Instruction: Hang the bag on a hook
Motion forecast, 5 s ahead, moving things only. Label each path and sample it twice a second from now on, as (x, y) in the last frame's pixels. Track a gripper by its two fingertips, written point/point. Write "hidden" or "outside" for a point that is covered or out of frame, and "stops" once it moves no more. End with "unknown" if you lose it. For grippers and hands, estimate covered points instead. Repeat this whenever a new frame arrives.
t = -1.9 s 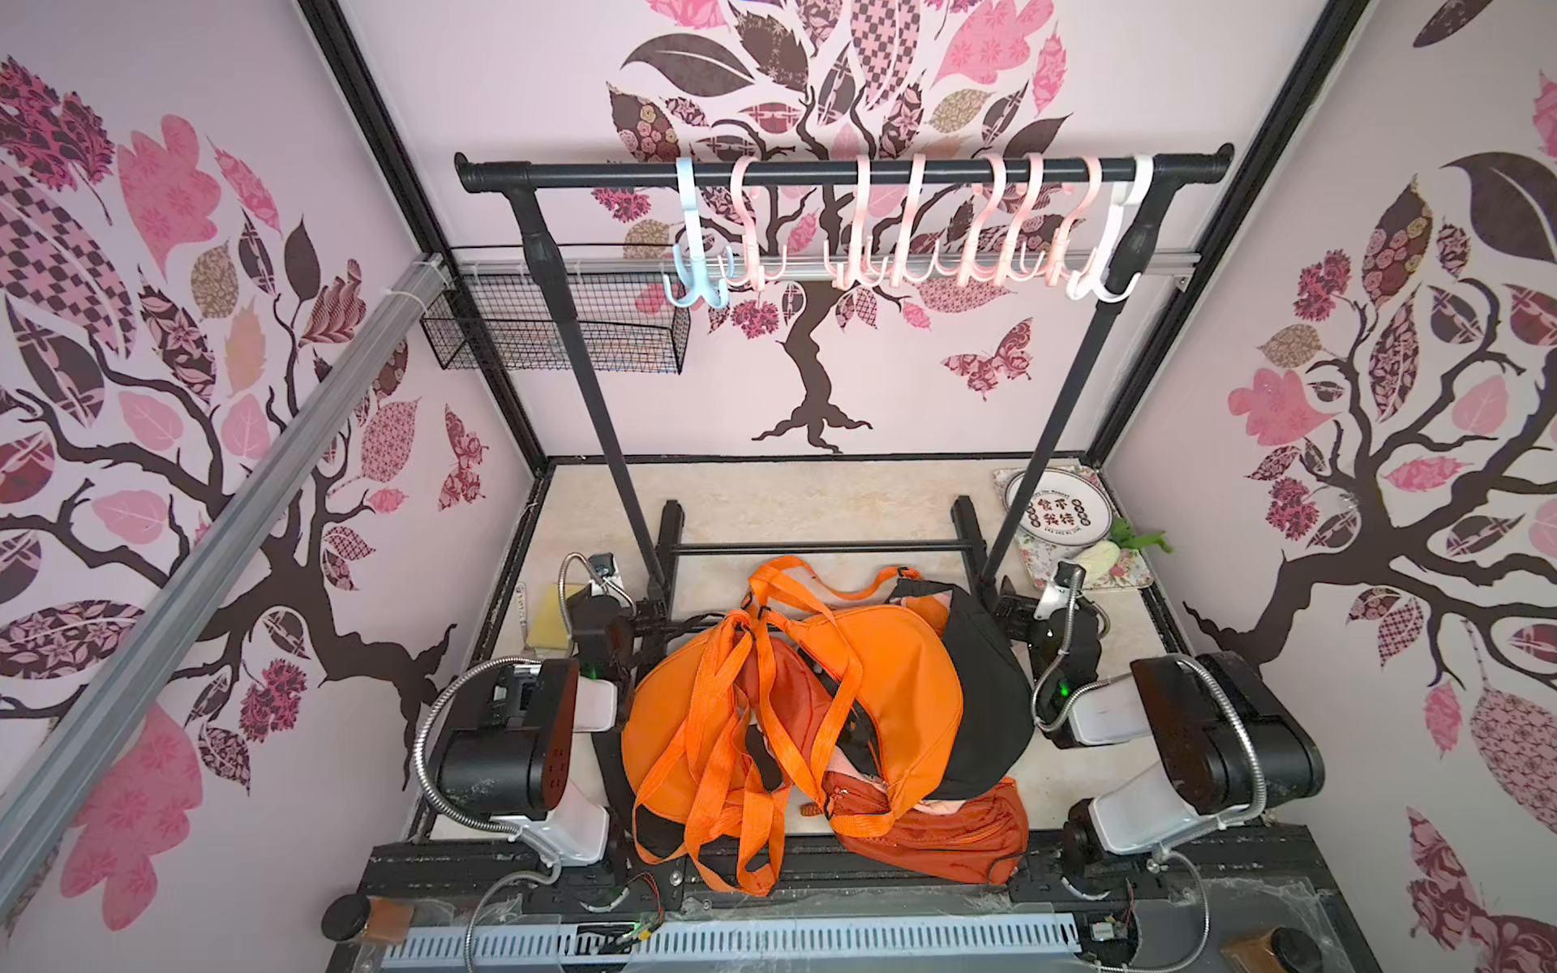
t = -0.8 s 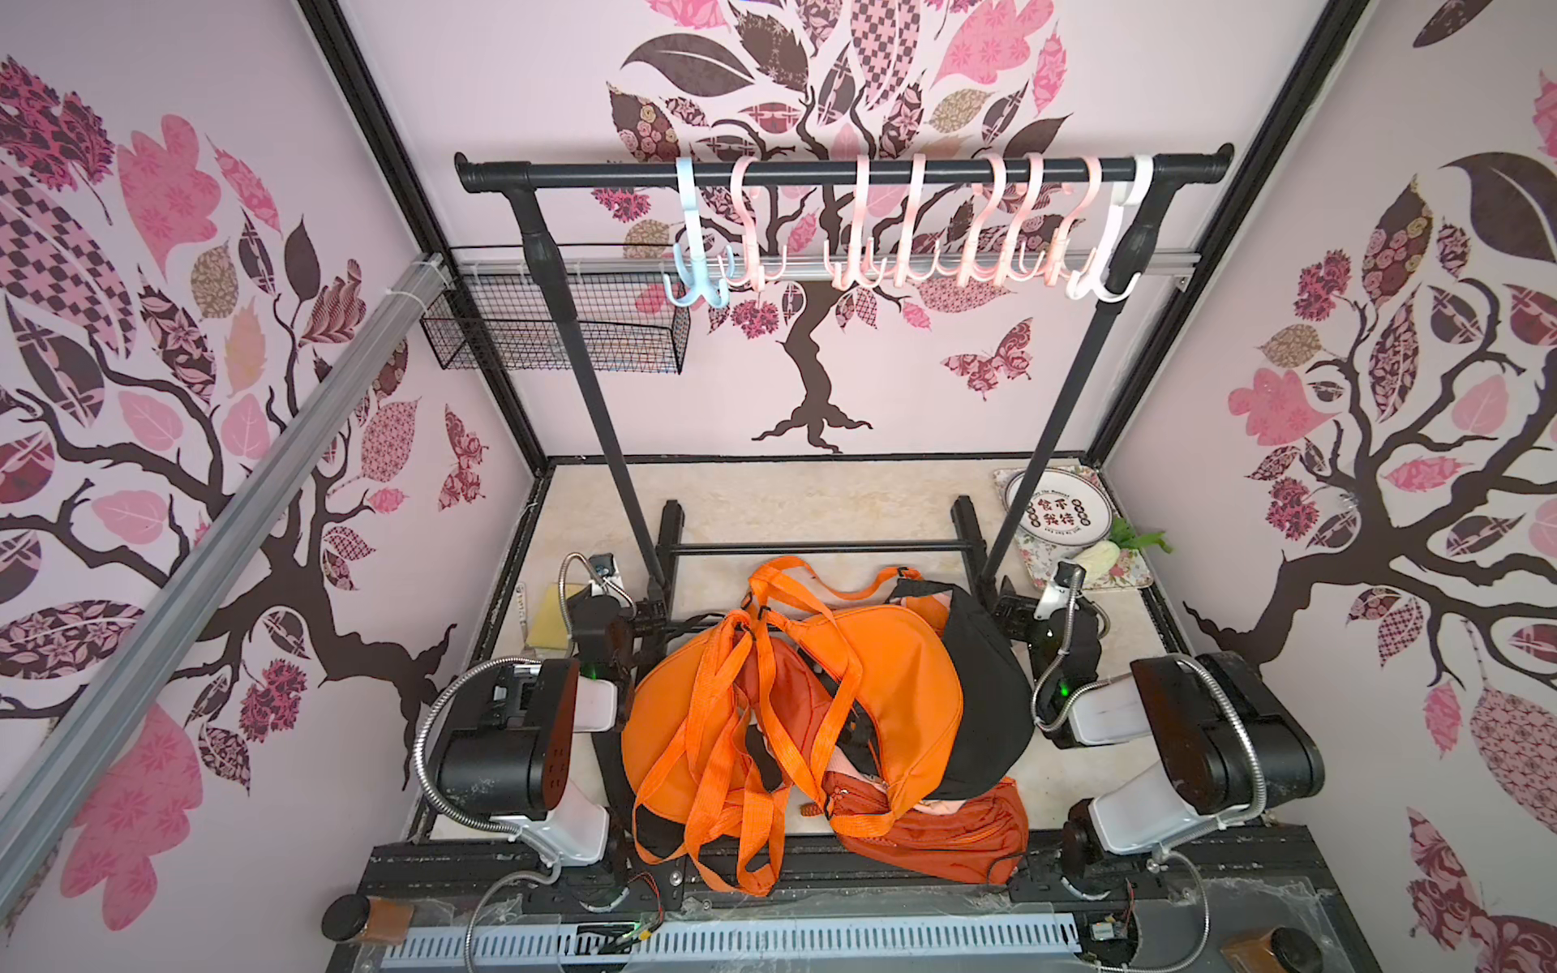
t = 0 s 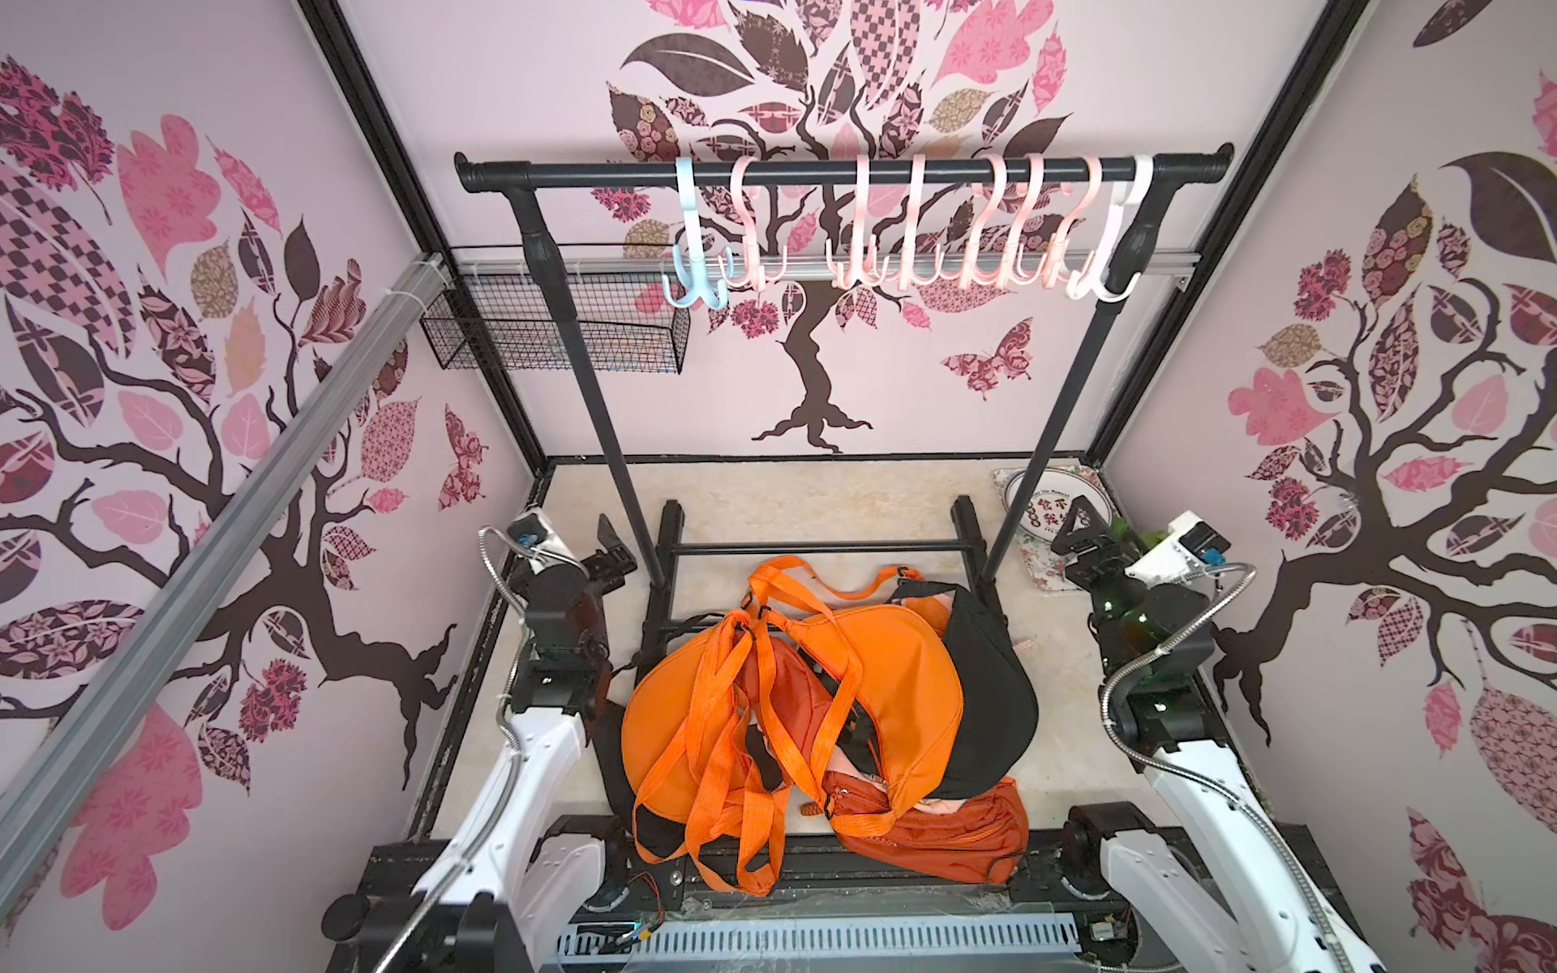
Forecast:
orange sling bag: (881, 693) (881, 693) (881, 693) (881, 692) (883, 690) (889, 679) (899, 662) (917, 640) (966, 590) (1015, 541) (1048, 496)
left gripper: (603, 513)/(635, 564) (650, 542)/(664, 603) (684, 591)/(684, 659) (709, 602)/(711, 659) (748, 627)/(773, 666) (783, 606)/(810, 632) (814, 555)/(829, 572) (852, 502)/(857, 511) (914, 443)/(918, 453) (977, 385)/(980, 395) (1032, 343)/(1032, 353)
right gripper: (1051, 547)/(1080, 496) (871, 611)/(903, 579) (859, 679)/(881, 662) (852, 662)/(863, 653) (860, 627)/(867, 619) (890, 591)/(896, 584) (935, 555)/(941, 547) (983, 509)/(990, 501) (1043, 424)/(1053, 413) (1103, 340)/(1115, 325) (1146, 270)/(1160, 253)

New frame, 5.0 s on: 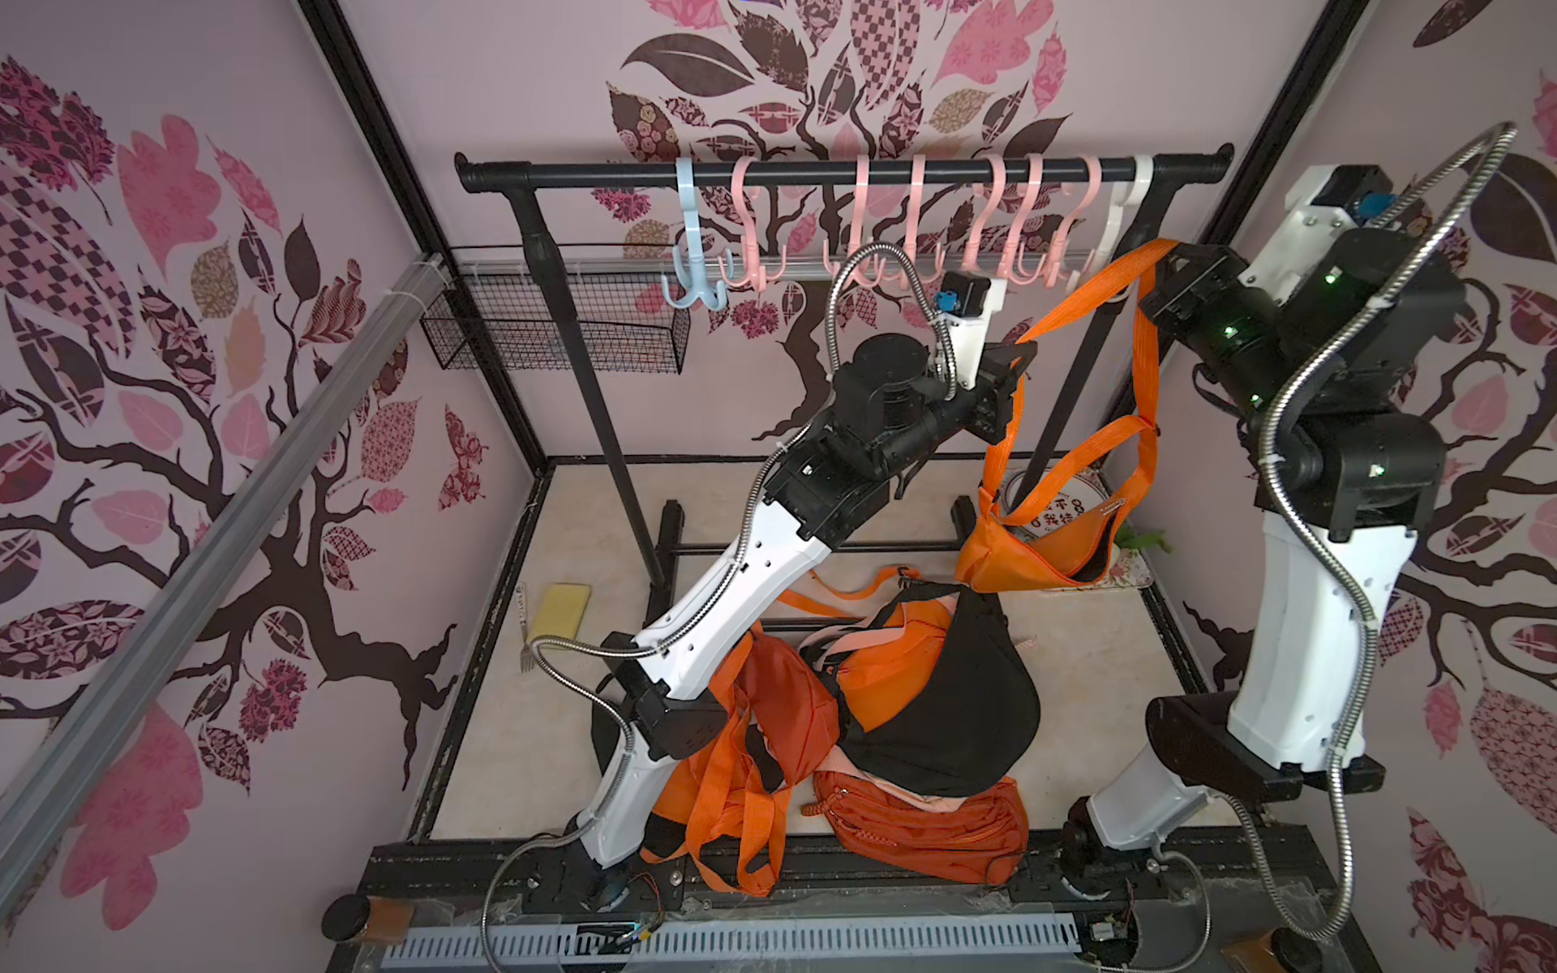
orange sling bag: (1048, 496) (1008, 494) (1002, 496) (991, 498) (983, 499) (983, 490) (943, 489) (906, 505) (908, 517) stops
white hook: (1112, 241) (1106, 233) (1091, 219) (1068, 213) (1058, 212) (1063, 216) (1066, 220) stops
left gripper: (1032, 343)/(1032, 353) (1023, 349)/(1025, 359) (1004, 362)/(1007, 372) (986, 373)/(989, 382) (973, 370)/(976, 379) (971, 329)/(976, 339) (966, 315)/(971, 323) (965, 328)/(970, 335) stops
right gripper: (1146, 270)/(1160, 253) (1130, 272)/(1144, 255) (1105, 284)/(1118, 271) (1082, 305)/(1092, 288) (1080, 360)/(1095, 319) (1074, 317)/(1082, 297) (1068, 308)/(1075, 291) (1047, 383)/(1045, 346) (1002, 453)/(986, 398) (959, 463)/(969, 416) (969, 441)/(978, 420)

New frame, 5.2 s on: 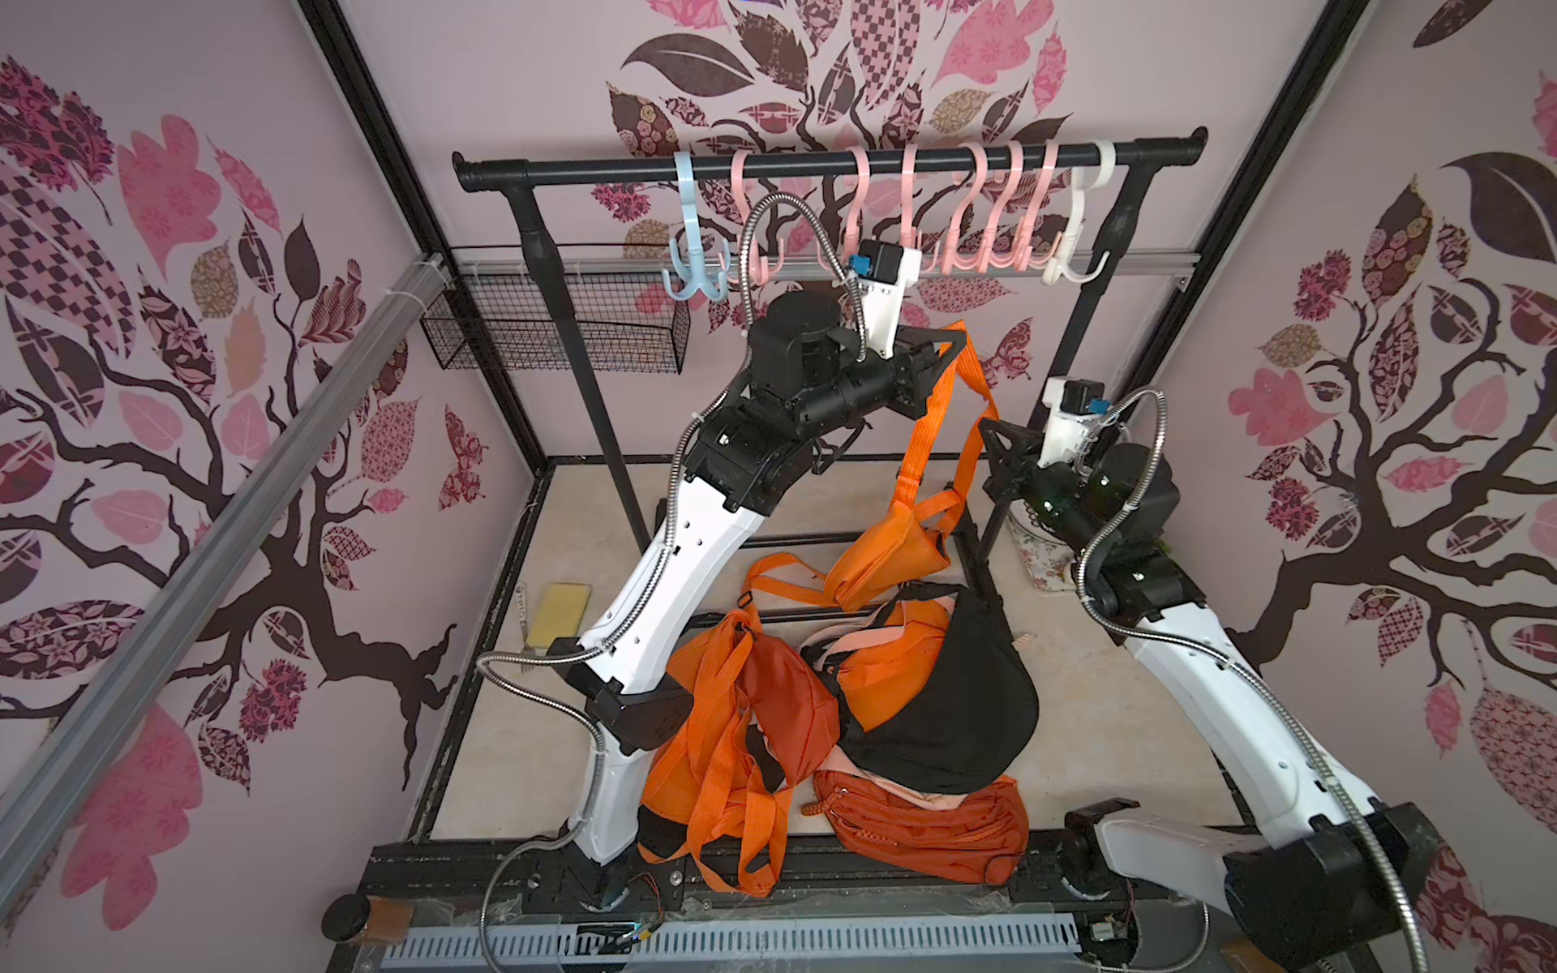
orange sling bag: (905, 518) (957, 486) (1018, 463) (968, 471) (969, 488) (949, 482) (948, 480) (963, 469) stops
white hook: (1073, 224) (1073, 224) (1070, 222) (1058, 212) (1050, 212) (1040, 212) stops
left gripper: (956, 336)/(961, 343) (965, 327)/(970, 335) (977, 329)/(982, 336) (973, 341)/(978, 349) (969, 352)/(974, 360) (949, 346)/(954, 353) (933, 362)/(952, 370) (902, 381)/(945, 390) (829, 494)/(863, 509) (735, 570)/(740, 627) (720, 563)/(724, 624)
right gripper: (978, 431)/(983, 421) (1064, 334)/(1074, 323) (1114, 243)/(1126, 232) (1076, 257)/(1086, 247) (1057, 278)/(1067, 268) (1037, 289)/(1047, 279) (1050, 318)/(1057, 290) (1085, 345)/(1088, 288) (1040, 487)/(1040, 430) (873, 679)/(902, 664) (858, 729)/(875, 717)

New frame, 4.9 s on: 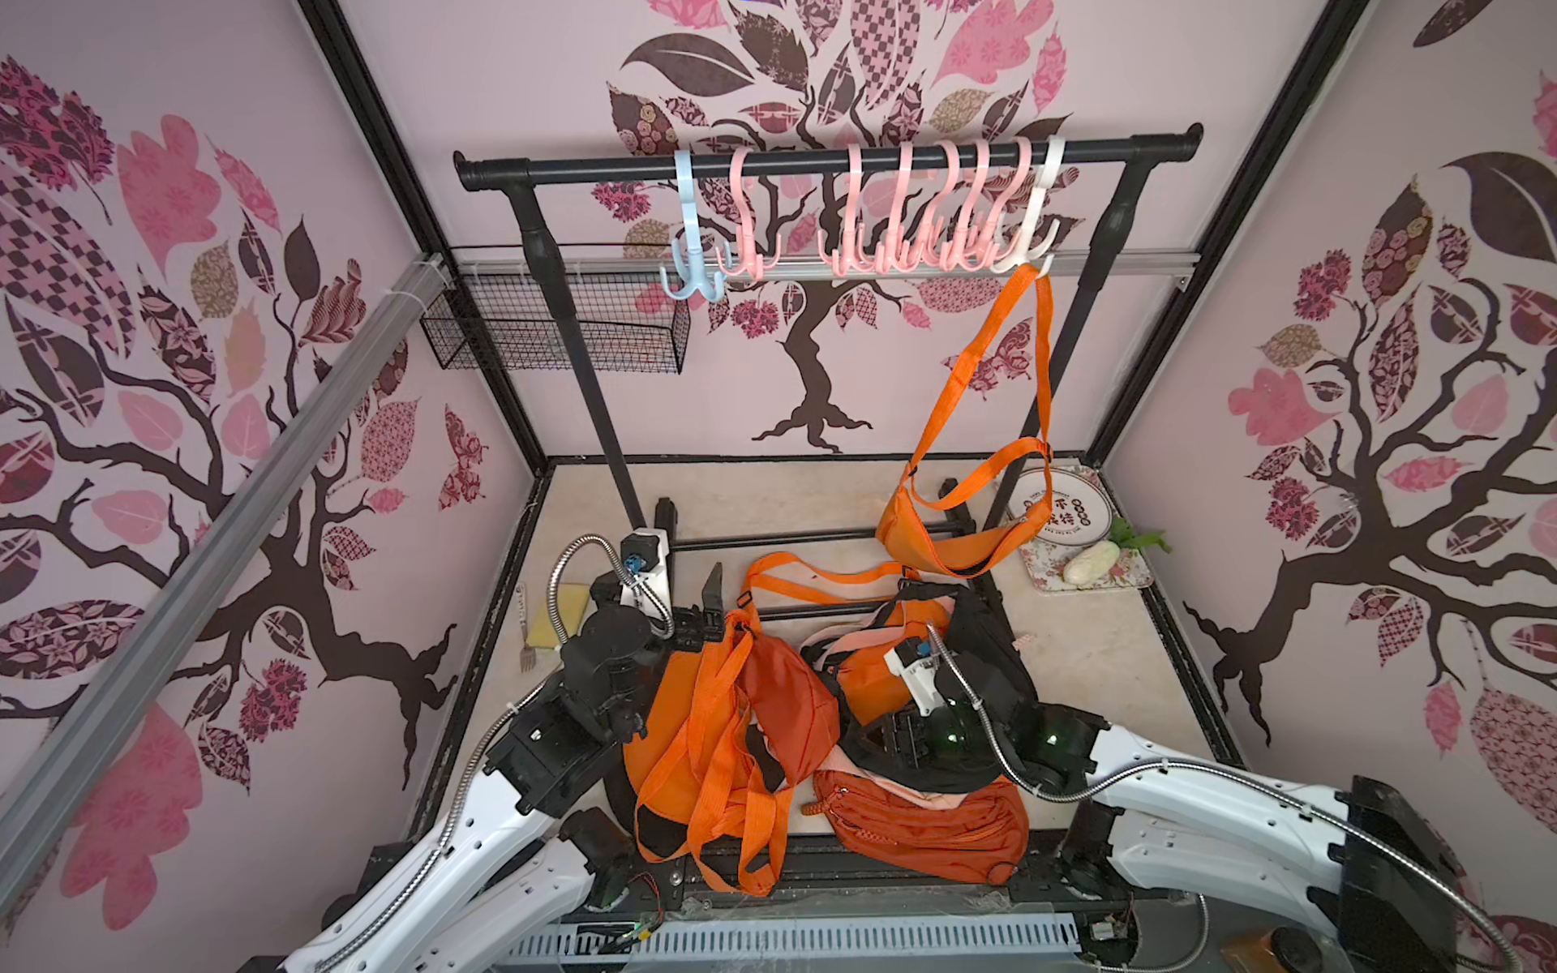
black crescent bag: (944, 696) (944, 695) (944, 693) (948, 716) (927, 771) (922, 771) (912, 769) (908, 769) (882, 776) stops
left gripper: (718, 562)/(723, 623) (728, 569)/(730, 630) (740, 577)/(740, 637) (809, 624)/(780, 676) (878, 657)/(825, 701) (861, 637)/(883, 703) (873, 664)/(881, 701) (867, 664)/(869, 678) (856, 664)/(856, 674) (851, 658)/(853, 674) (839, 633)/(850, 672)
right gripper: (861, 727)/(881, 715) (859, 718)/(868, 709) (895, 667)/(900, 657) (894, 641)/(898, 631) (890, 681)/(893, 671) (873, 671)/(876, 662) (856, 664)/(859, 652) (879, 660)/(893, 634) (873, 708)/(877, 681) (871, 696)/(865, 675) (915, 631)/(915, 616)

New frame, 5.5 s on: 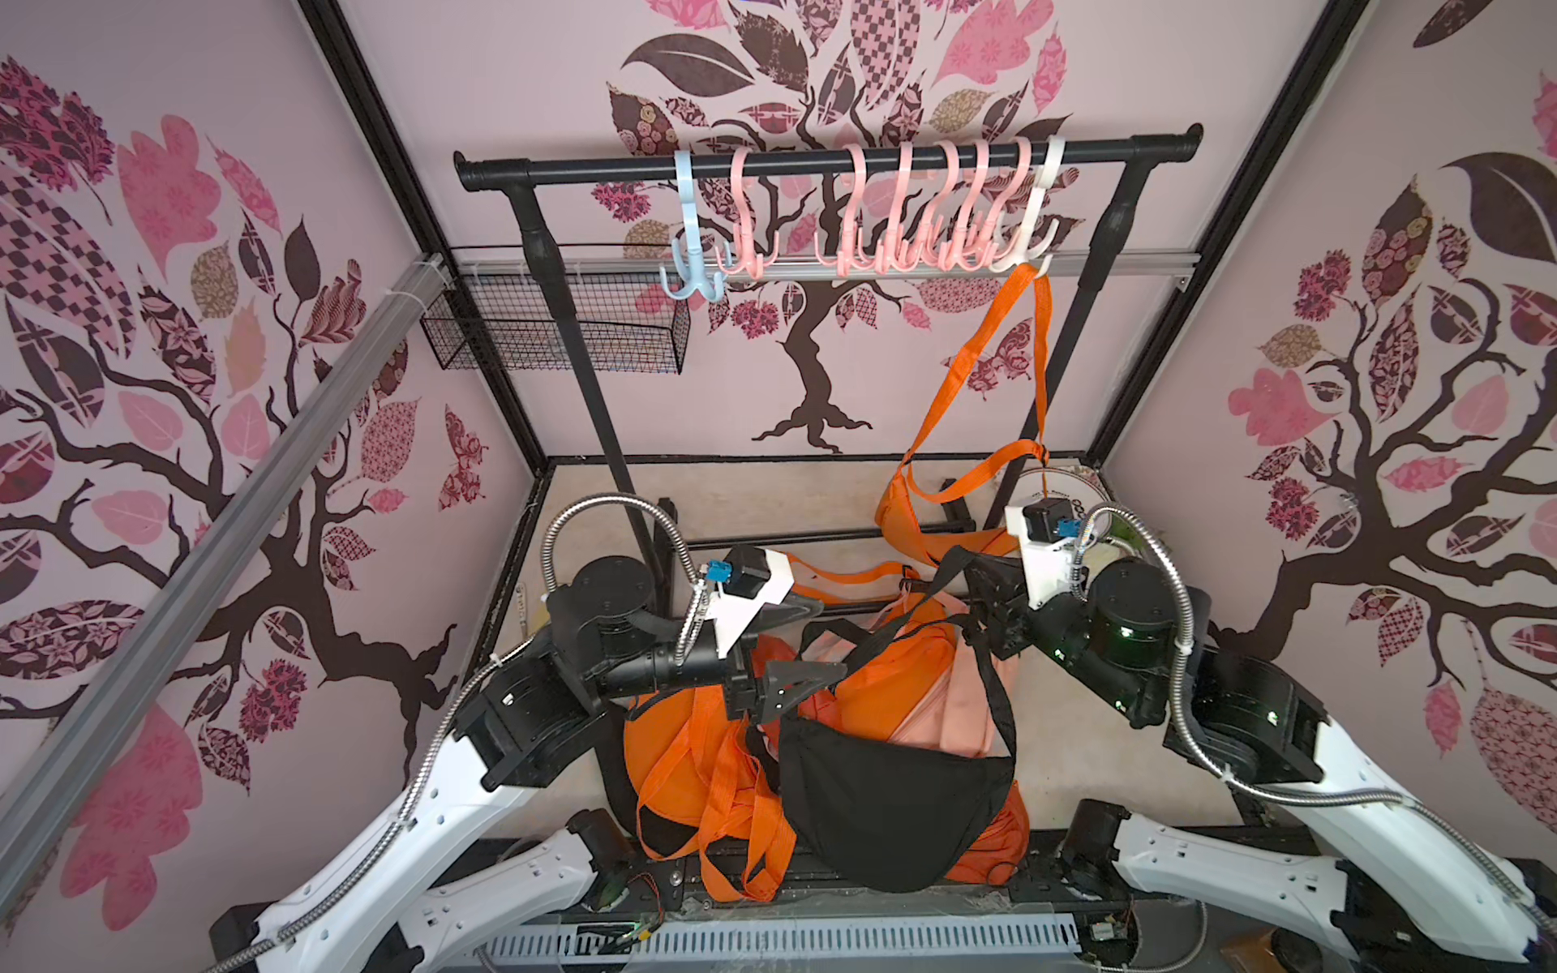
black crescent bag: (898, 771) (900, 773) (901, 768) (921, 680) (948, 458) (970, 465) (961, 473) (956, 474) (956, 474) (960, 471) (969, 481)
left gripper: (827, 608)/(847, 671) (865, 608)/(885, 651) (893, 621)/(898, 630) (895, 509)/(900, 519) (933, 345)/(938, 354) (950, 332)/(955, 342) stops
right gripper: (958, 567)/(966, 557) (960, 565)/(968, 555) (963, 559)/(970, 550) (989, 475)/(996, 465) (1038, 273)/(1048, 261) (1026, 243)/(1036, 231) (999, 235)/(1009, 223) (1001, 238)/(1011, 226) (1011, 238)/(1021, 226) stops

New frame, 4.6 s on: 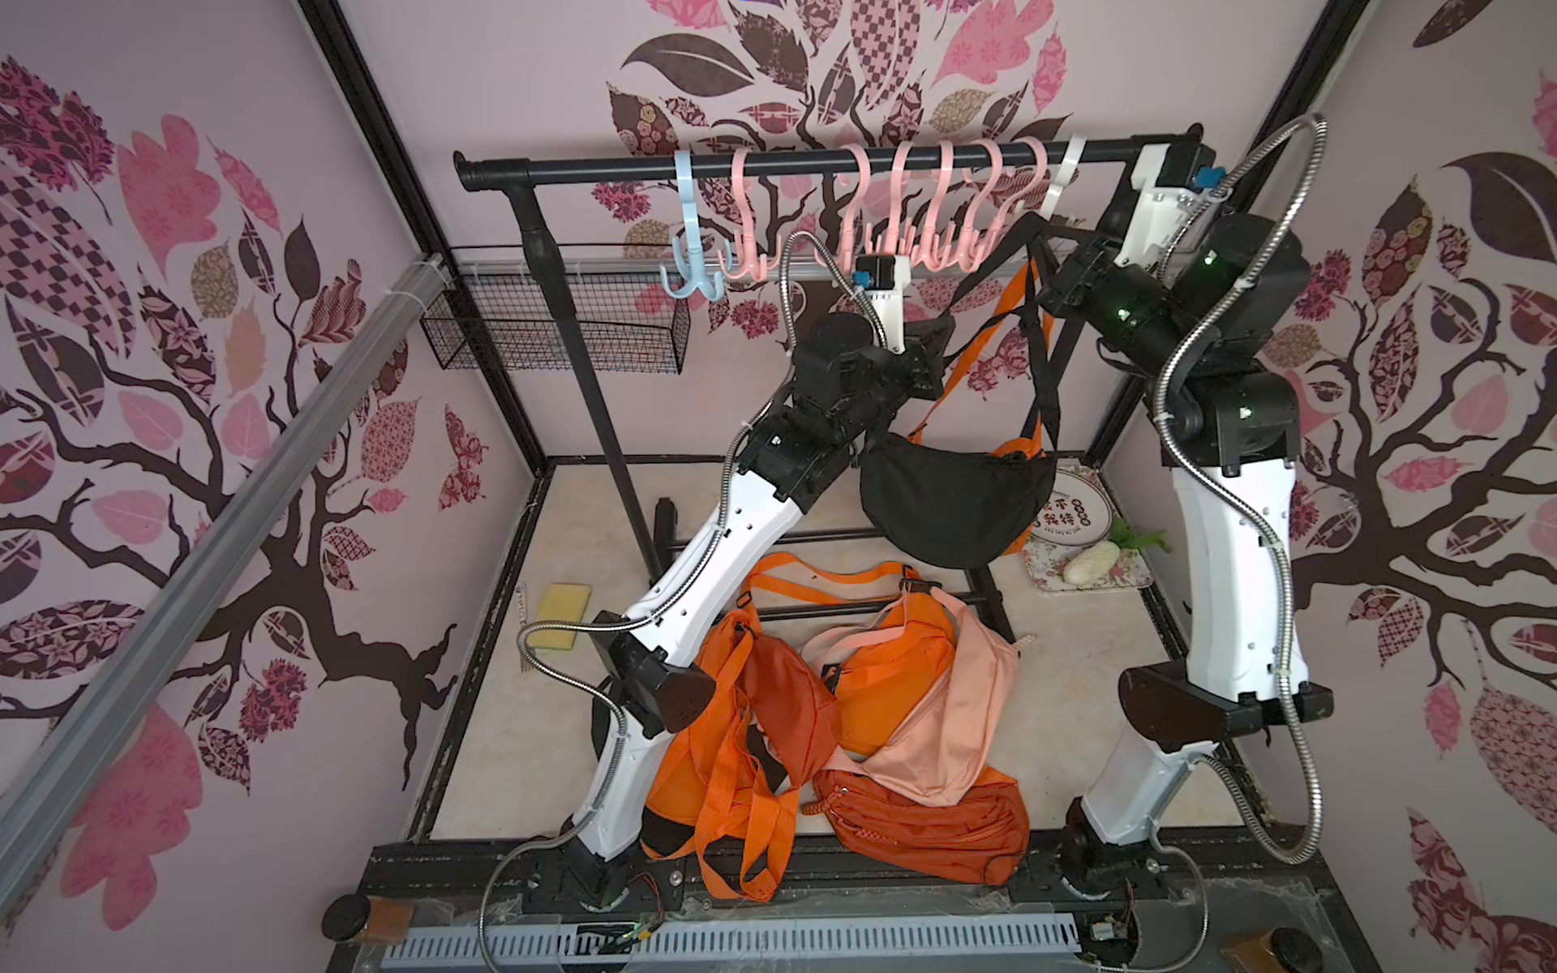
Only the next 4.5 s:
black crescent bag: (961, 469) (971, 484) (951, 486) (951, 482) (941, 478) (929, 474) stops
left gripper: (949, 319)/(954, 328) (951, 328)/(956, 338) (944, 336)/(949, 345) (929, 321)/(934, 331) (923, 317)/(928, 327) (925, 321)/(929, 331) (924, 322)/(928, 332) (918, 324)/(923, 333) (909, 327)/(923, 335) (903, 336)/(939, 341)
right gripper: (1032, 236)/(1041, 224) (1017, 246)/(1027, 234) (1005, 263)/(1015, 253) (1012, 255)/(1022, 246) (1000, 259)/(1010, 250) (980, 272)/(990, 263) (984, 272)/(994, 261) (988, 259)/(997, 248) (973, 277)/(987, 264) (954, 299)/(978, 285)

